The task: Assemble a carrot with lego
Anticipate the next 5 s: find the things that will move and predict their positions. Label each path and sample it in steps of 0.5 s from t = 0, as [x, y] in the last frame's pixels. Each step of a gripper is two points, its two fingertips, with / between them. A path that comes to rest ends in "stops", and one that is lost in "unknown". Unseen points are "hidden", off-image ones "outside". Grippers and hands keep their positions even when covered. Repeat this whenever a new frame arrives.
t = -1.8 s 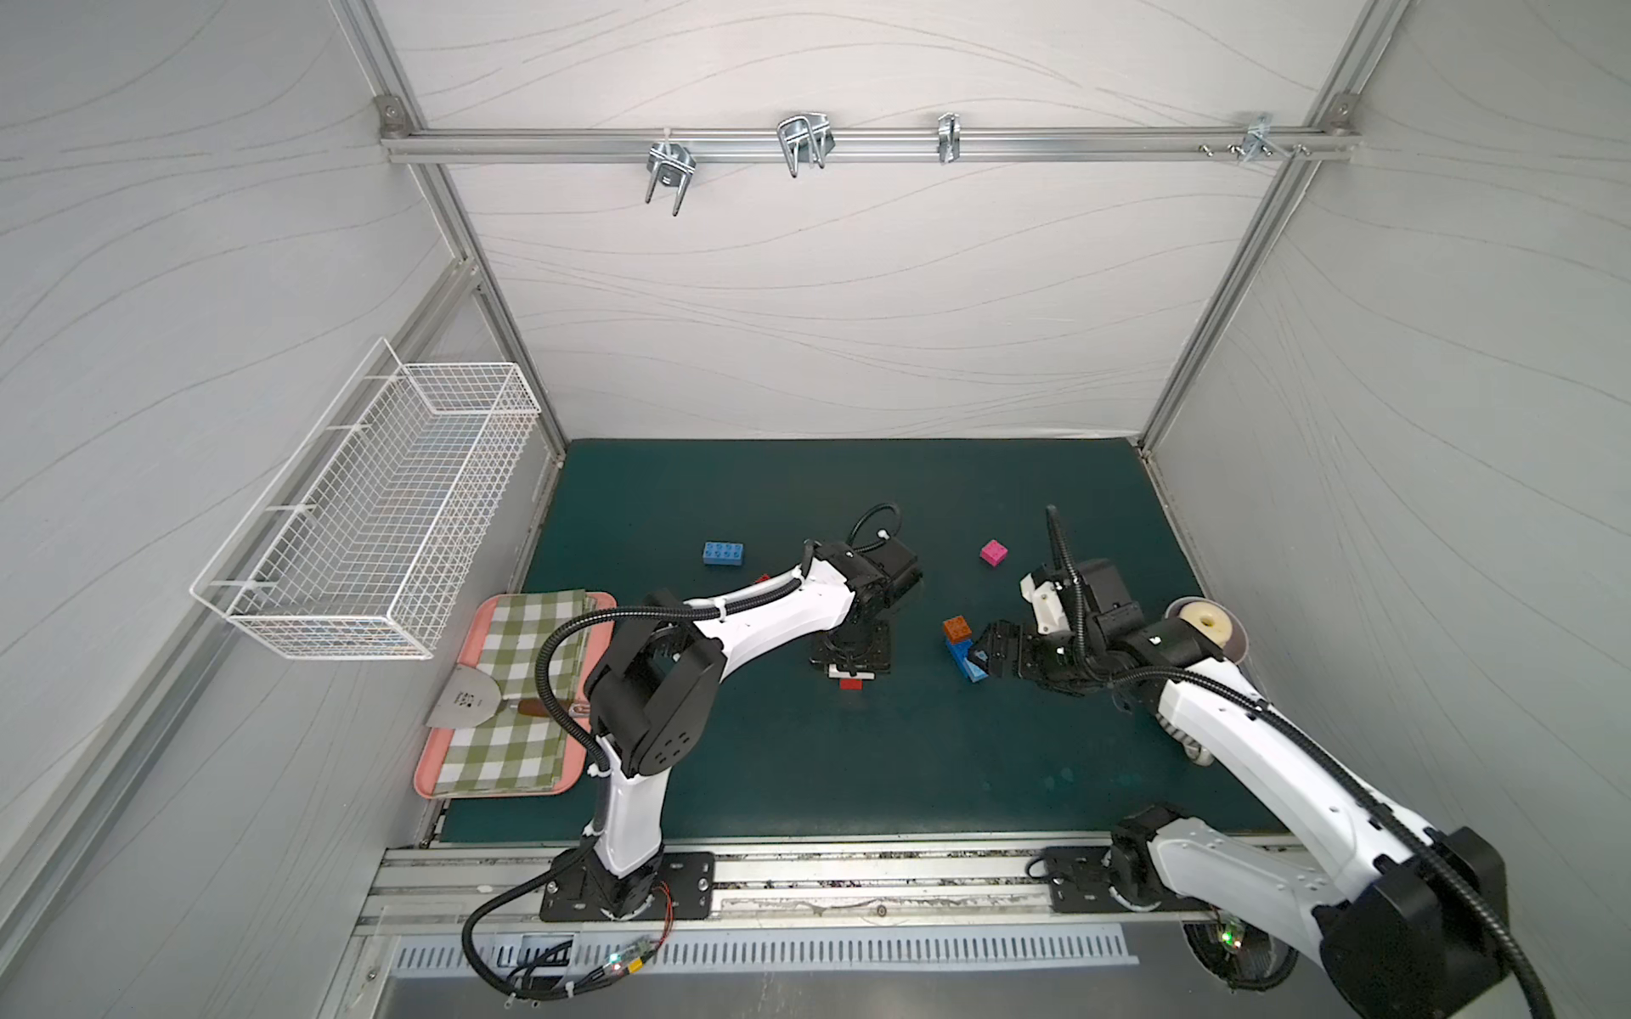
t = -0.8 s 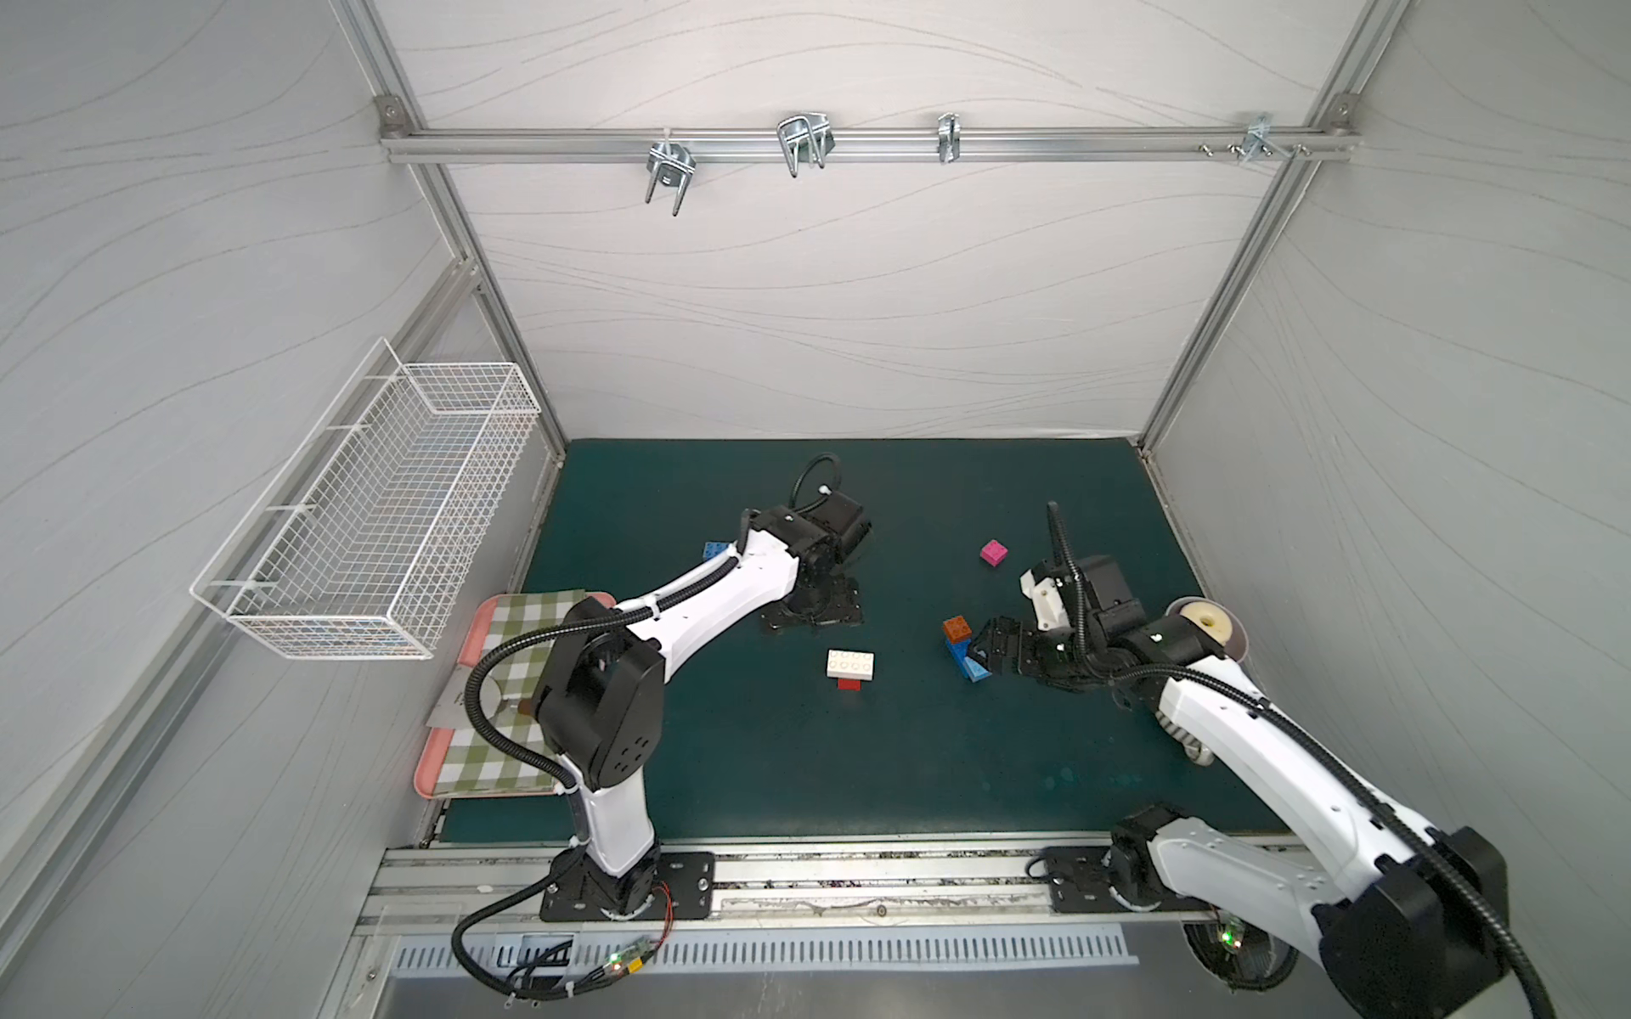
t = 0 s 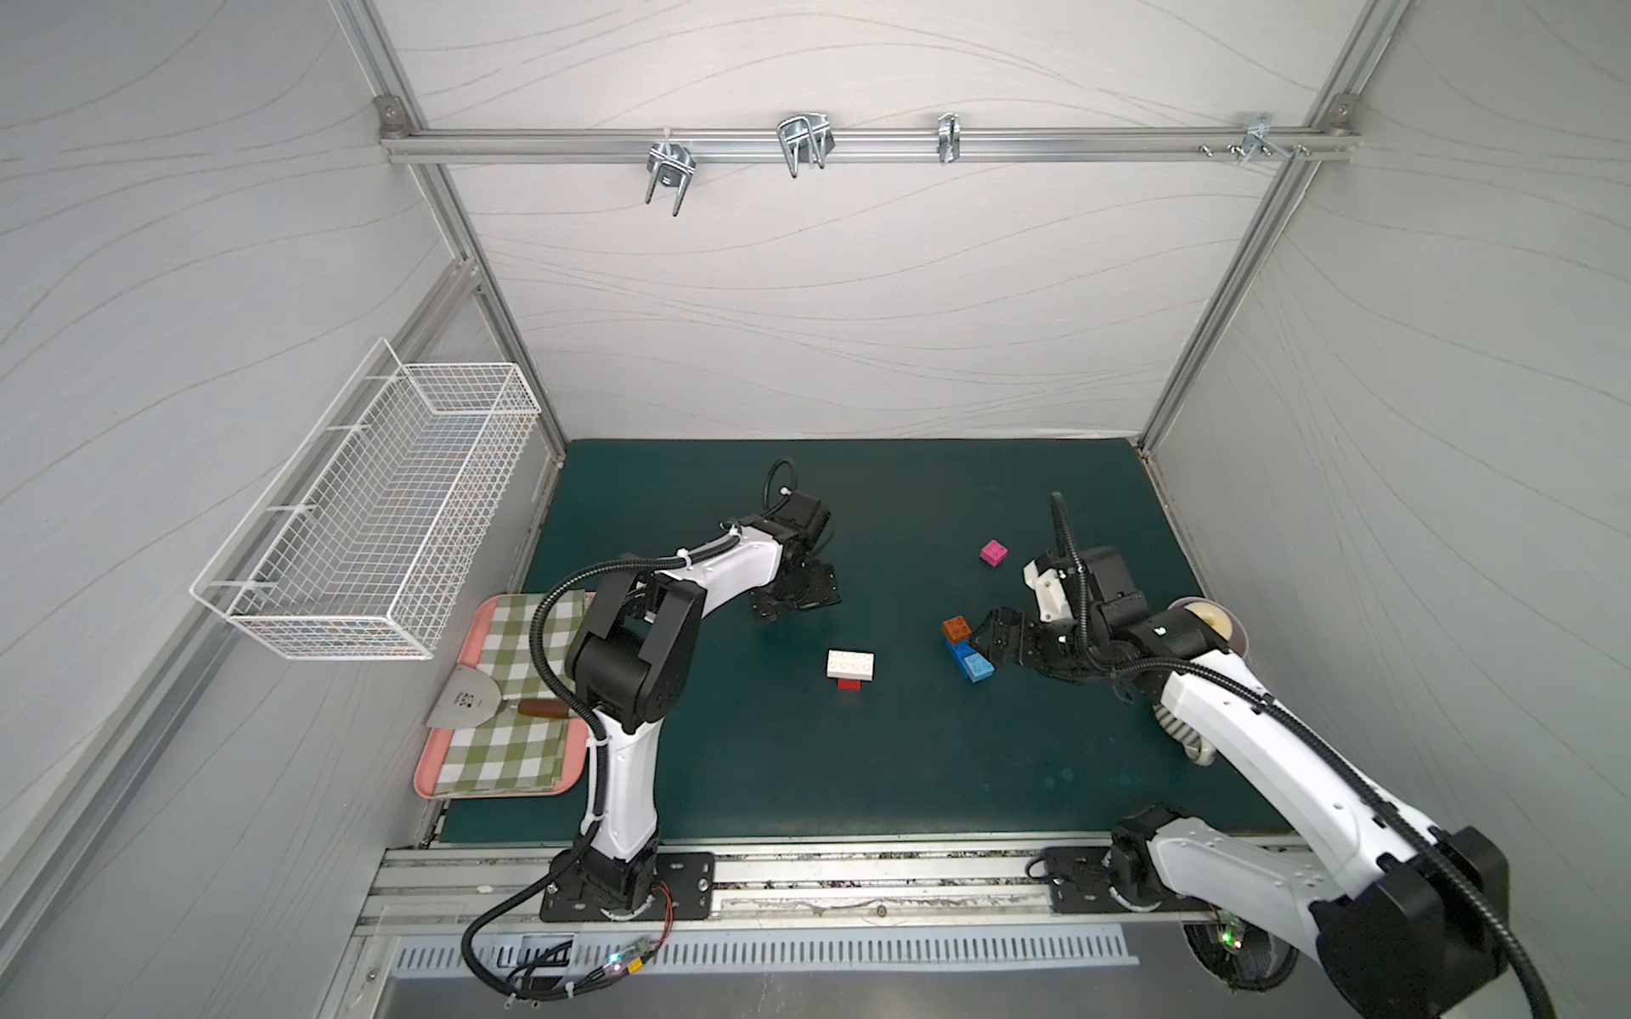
long red lego brick: hidden hidden [775, 581] [775, 581] [775, 581] [792, 588] [827, 622] [841, 657] stops
left gripper: [759, 611]/[836, 601] [752, 598]/[826, 590] [745, 584]/[817, 578] [743, 580]/[810, 575] [747, 581]/[805, 576] [765, 587]/[821, 583] [798, 619]/[858, 618] [813, 652]/[872, 655] stops

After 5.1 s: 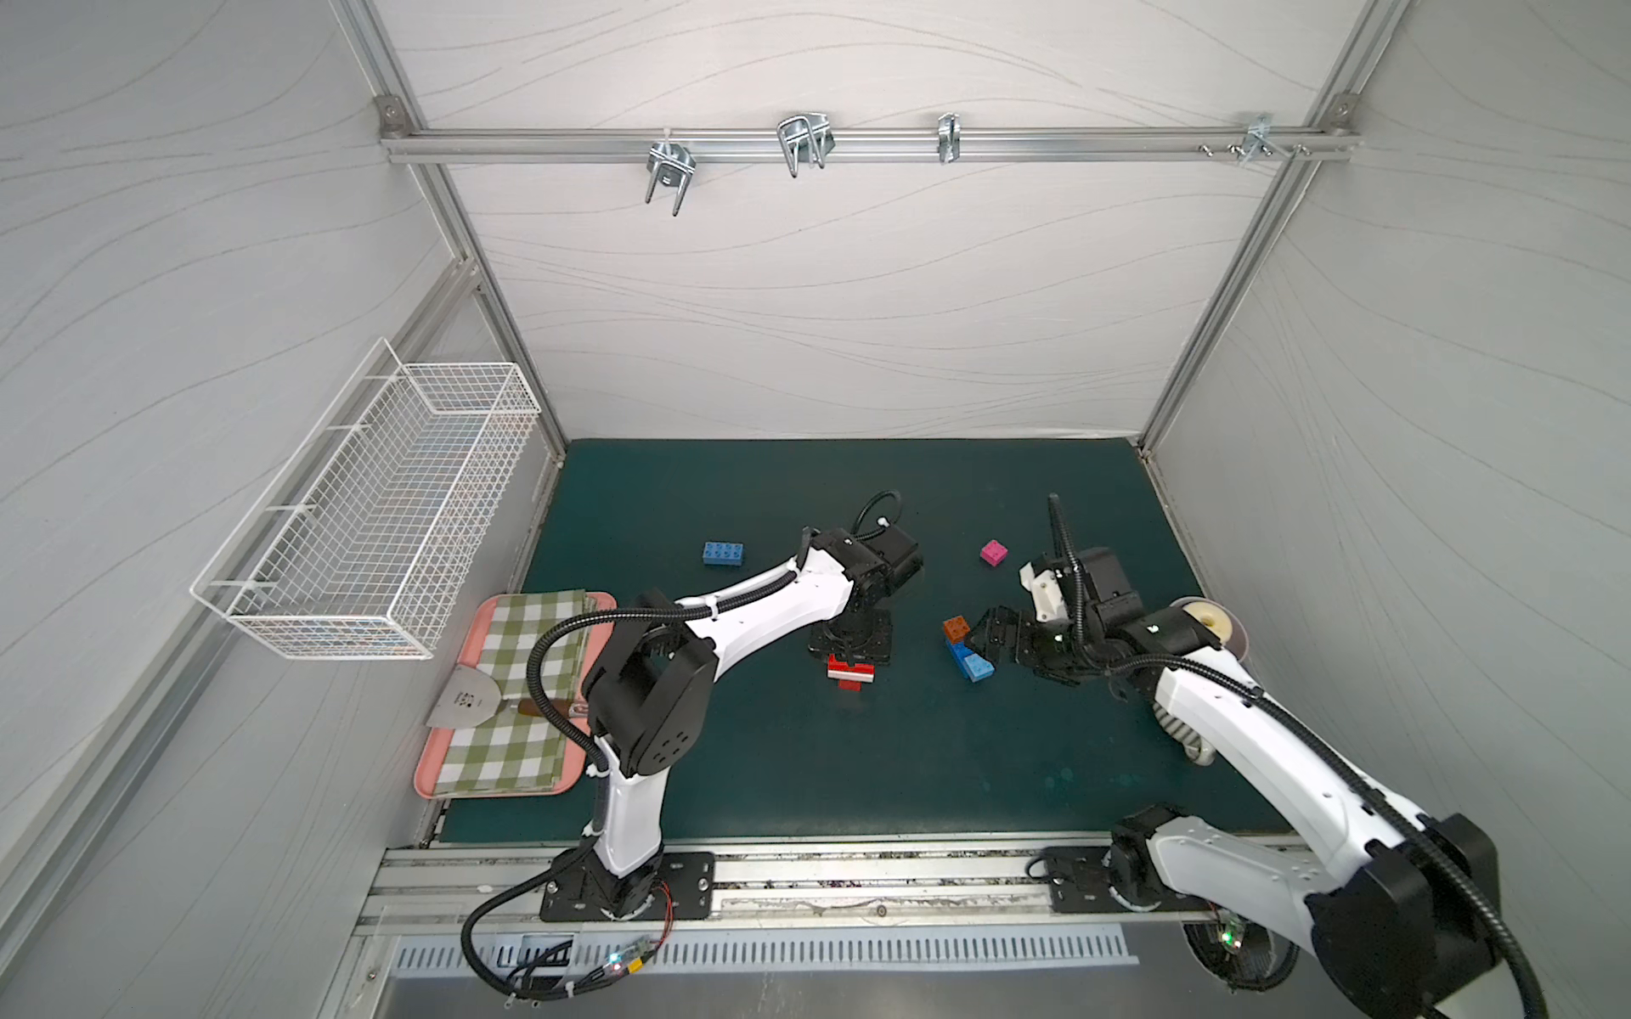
left gripper: [823, 660]/[882, 662] [826, 662]/[884, 667] [824, 662]/[887, 667] [816, 654]/[883, 659] [778, 614]/[850, 617] [741, 574]/[817, 575] [712, 547]/[789, 547] [695, 538]/[766, 538] [694, 541]/[753, 541] stops

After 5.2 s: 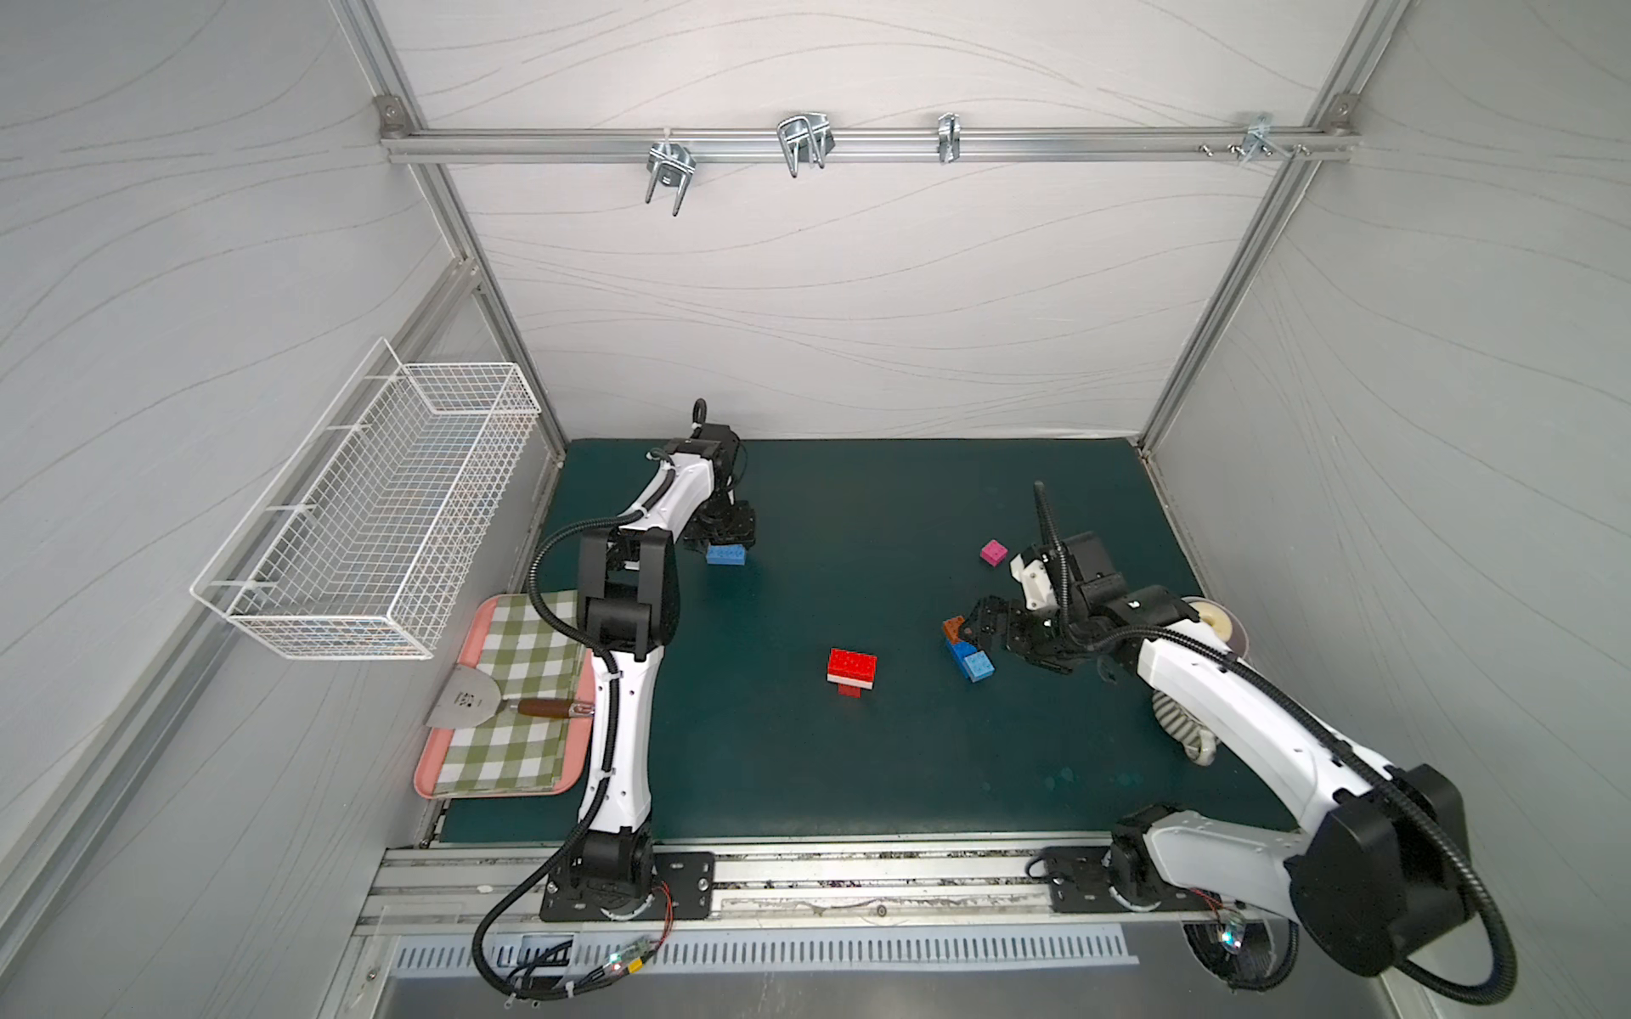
long blue lego brick: [726, 553] [726, 553] [725, 553] [724, 553] [762, 579] [800, 605] [833, 655] [842, 654] stops
left gripper: [701, 545]/[752, 545] [703, 545]/[749, 545] [702, 546]/[749, 546] [701, 548]/[749, 548] [737, 574]/[790, 576] [773, 600]/[830, 604] [805, 650]/[864, 655] [814, 649]/[873, 654] stops

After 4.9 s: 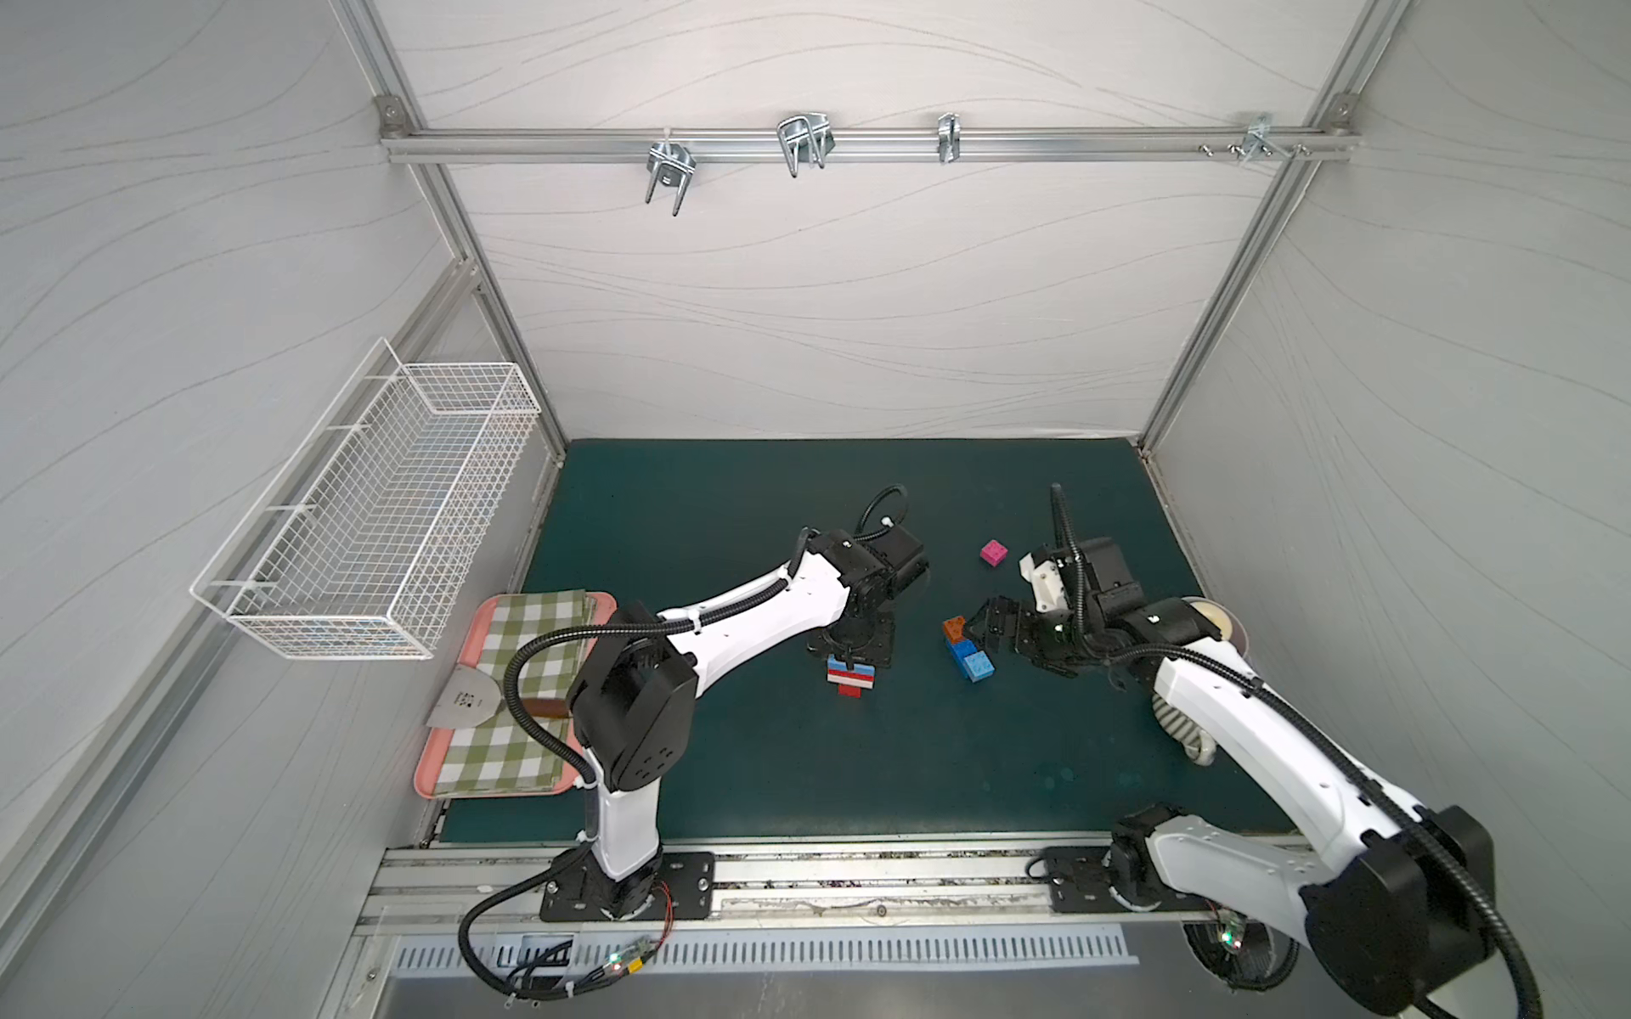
left gripper: [823, 657]/[882, 662] [823, 659]/[883, 662] [823, 660]/[884, 662] [821, 665]/[892, 666] [810, 661]/[901, 661] [798, 625]/[890, 621] [749, 632]/[838, 620] [724, 645]/[811, 628] [721, 652]/[808, 634] stops
right gripper: [966, 632]/[984, 604] [966, 630]/[984, 602] [966, 629]/[984, 600] [964, 627]/[984, 597] [969, 614]/[988, 582] [969, 573]/[987, 540] [1001, 561]/[978, 532] stops

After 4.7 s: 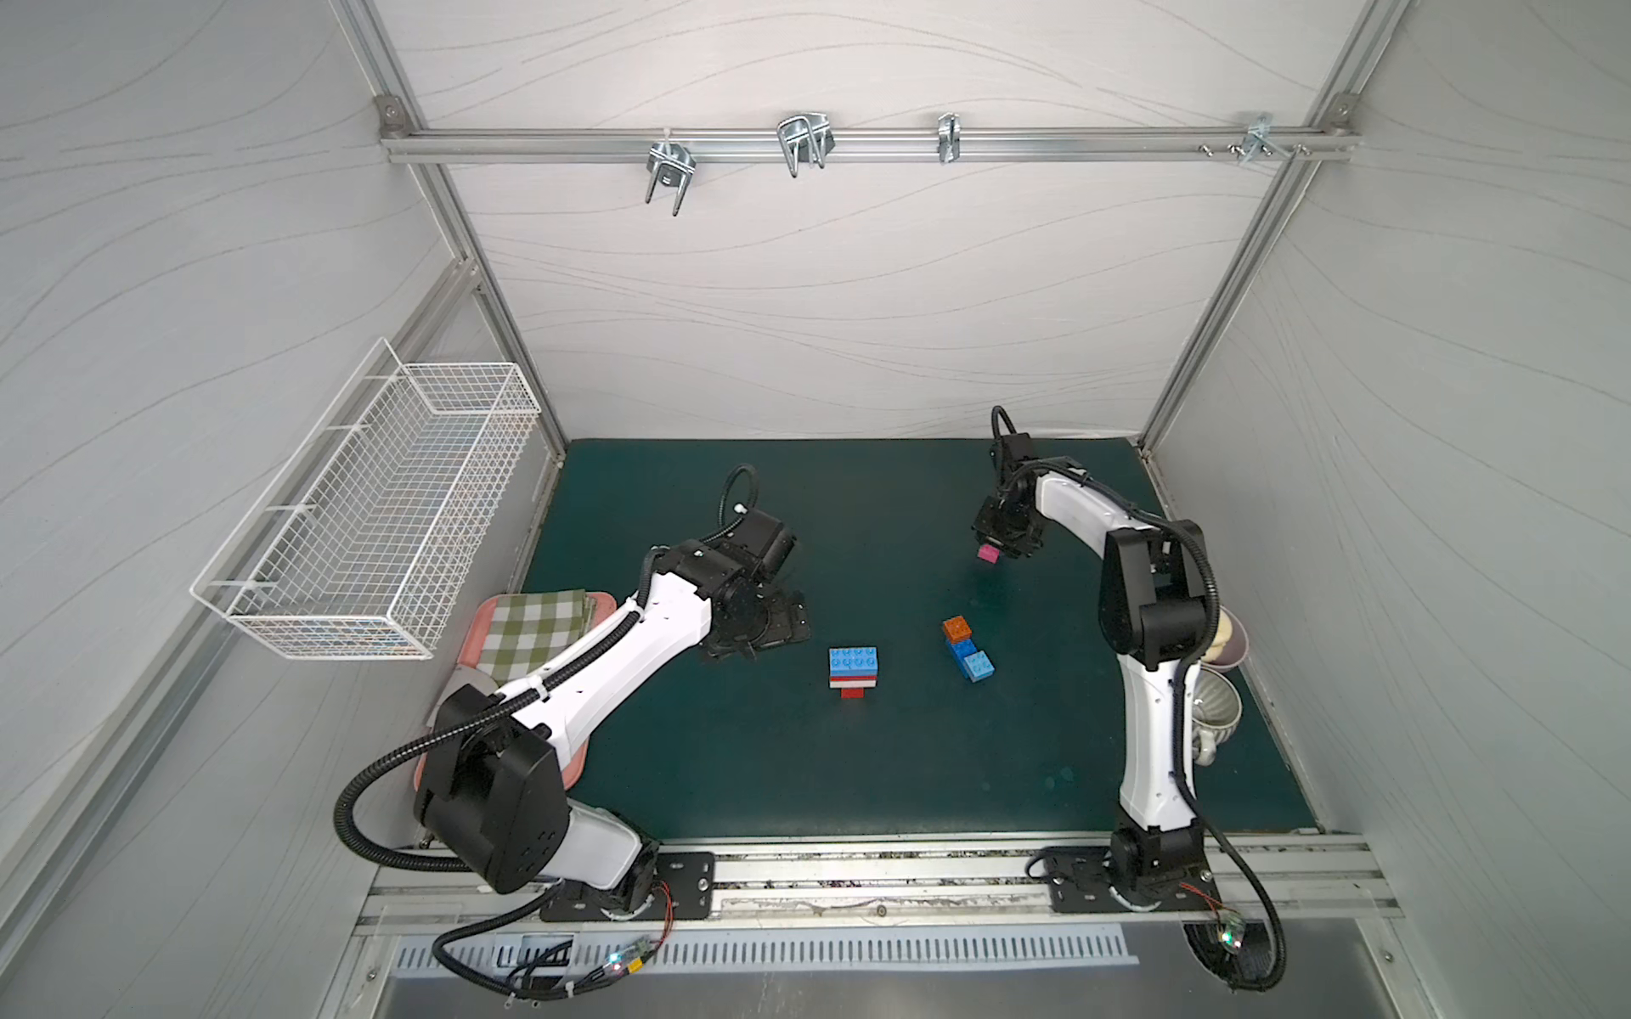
small pink lego brick: [989, 553] [987, 552] [985, 551] [972, 562] [915, 617] [882, 655] hidden hidden hidden [851, 657] hidden
left gripper: [719, 655]/[805, 634] [712, 656]/[797, 633] [706, 657]/[789, 633] [699, 661]/[780, 633] [692, 676]/[768, 639] stops
right gripper: [1002, 553]/[979, 540] [1001, 553]/[978, 539] [1000, 553]/[977, 538] [987, 564]/[963, 550] [930, 617]/[904, 608] [887, 654]/[859, 649] [866, 657]/[838, 655] stops

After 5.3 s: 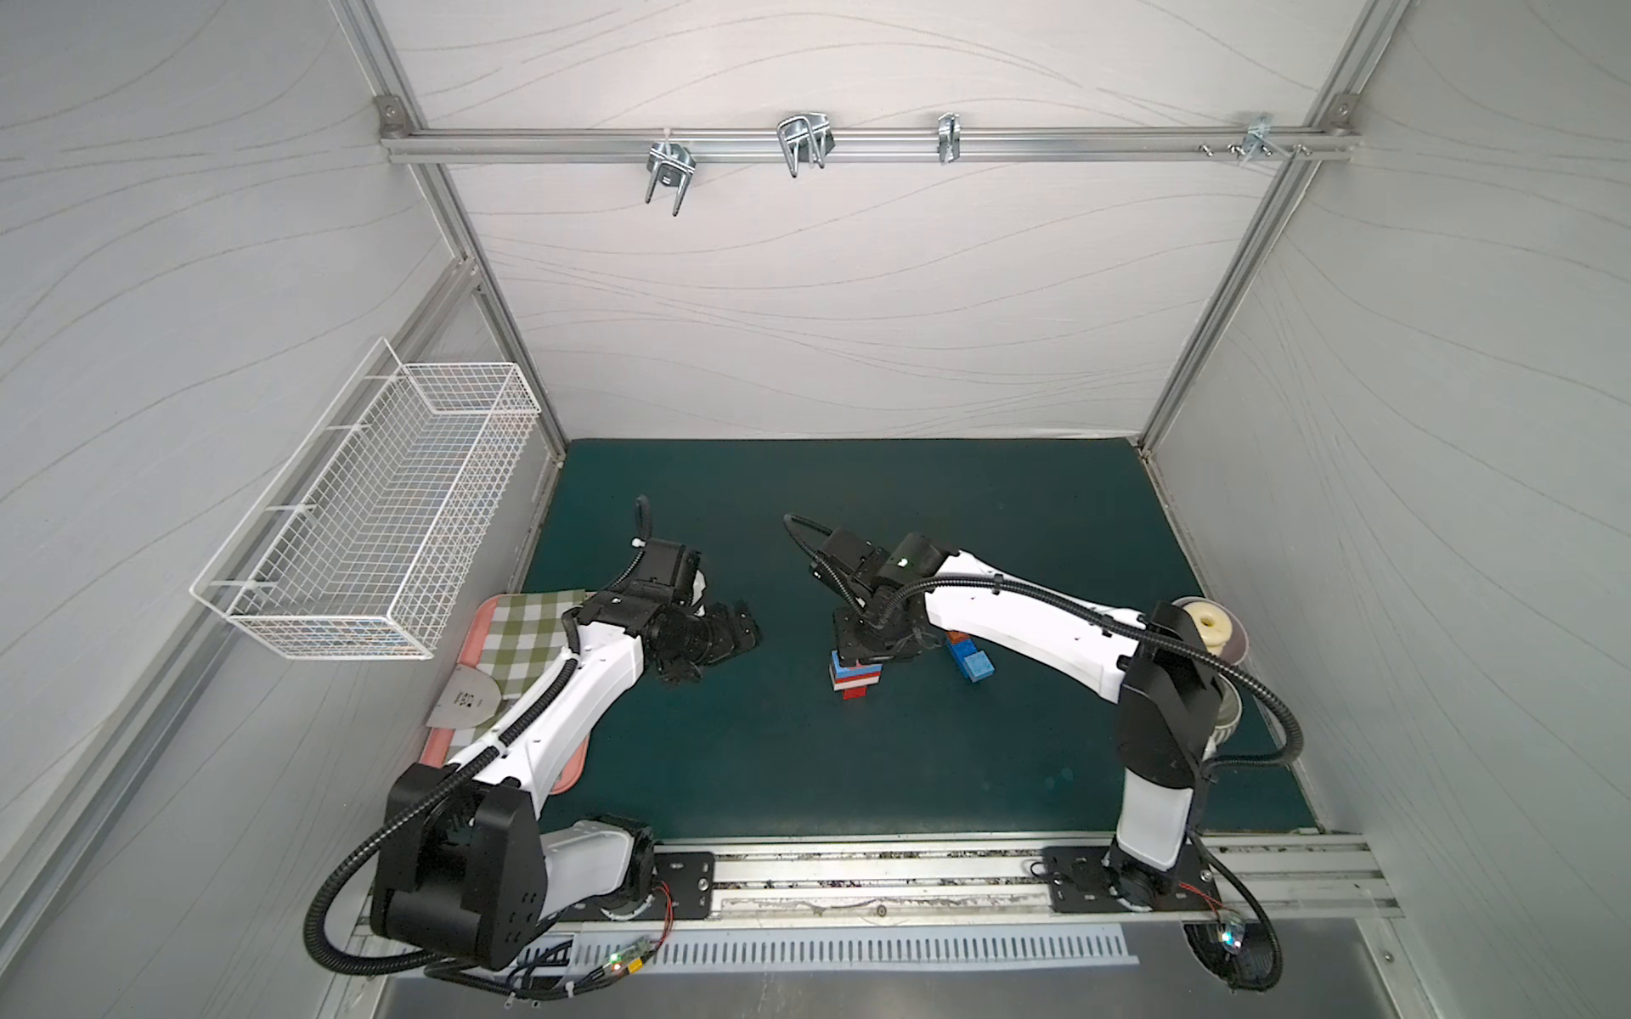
orange and blue lego stack: [966, 650] [966, 650] [966, 650] [966, 650] [966, 651] [966, 652] [964, 652] [959, 648] [930, 626] [878, 624] [859, 635]
right gripper: [872, 657]/[838, 657] [882, 650]/[844, 642] [958, 629]/[916, 630] [986, 641]/[943, 647] [985, 649]/[945, 658] [982, 650]/[947, 660] [981, 650]/[948, 660] [977, 645]/[946, 655] [947, 623]/[922, 636] [900, 619]/[882, 634] [882, 627]/[865, 644]

